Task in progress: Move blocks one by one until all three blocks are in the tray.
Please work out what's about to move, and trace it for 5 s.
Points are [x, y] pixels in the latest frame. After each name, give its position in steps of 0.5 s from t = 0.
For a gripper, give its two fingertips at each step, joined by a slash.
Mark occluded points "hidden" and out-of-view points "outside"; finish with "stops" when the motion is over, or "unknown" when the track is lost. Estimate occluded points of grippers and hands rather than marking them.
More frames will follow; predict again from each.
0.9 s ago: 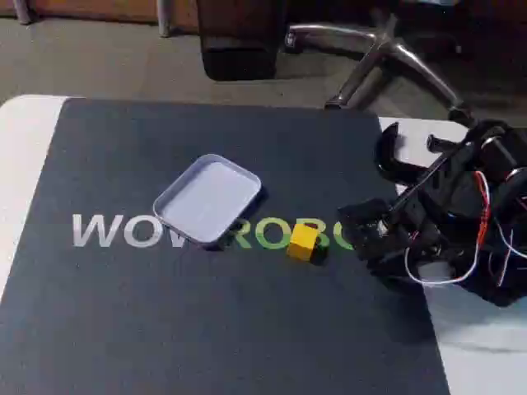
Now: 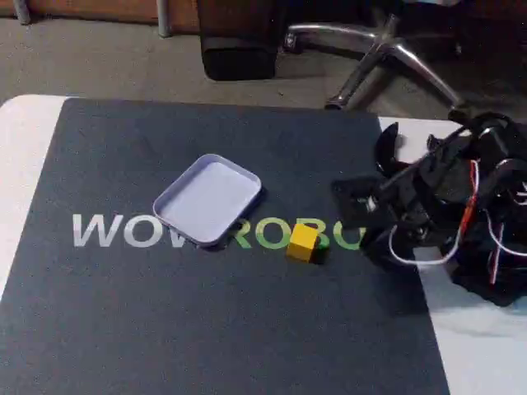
yellow cube block: [302, 242] [302, 242] [302, 242] [302, 242] [302, 242] [302, 242] [302, 242] [302, 242] [302, 242] [302, 242] [291, 236]
gripper: [363, 248]/[363, 248] [359, 227]/[359, 227] [376, 206]/[377, 208] [368, 205]/[370, 224] [357, 210]/[354, 232] [323, 216]/[313, 239] [310, 211]/[297, 235] [317, 207]/[305, 235] [322, 212]/[314, 243] [310, 225]/[300, 256] [302, 231]/[296, 247]

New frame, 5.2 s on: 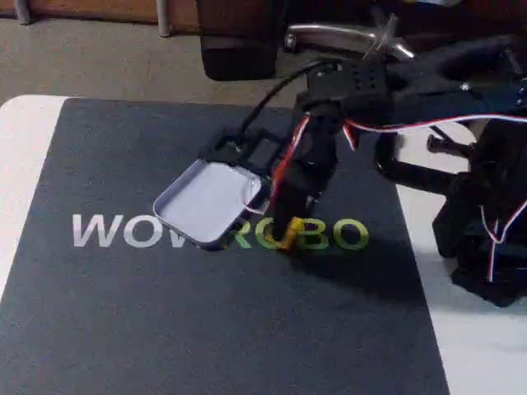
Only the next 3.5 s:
yellow cube block: [284, 231] [225, 171] [200, 180] [191, 192] stops
gripper: [287, 223]/[279, 238] [231, 163]/[217, 172] [205, 169]/[184, 183] [211, 180]/[191, 202] [251, 173]/[248, 184] [366, 215]/[366, 215] [370, 264]/[370, 264] [367, 262]/[370, 267]

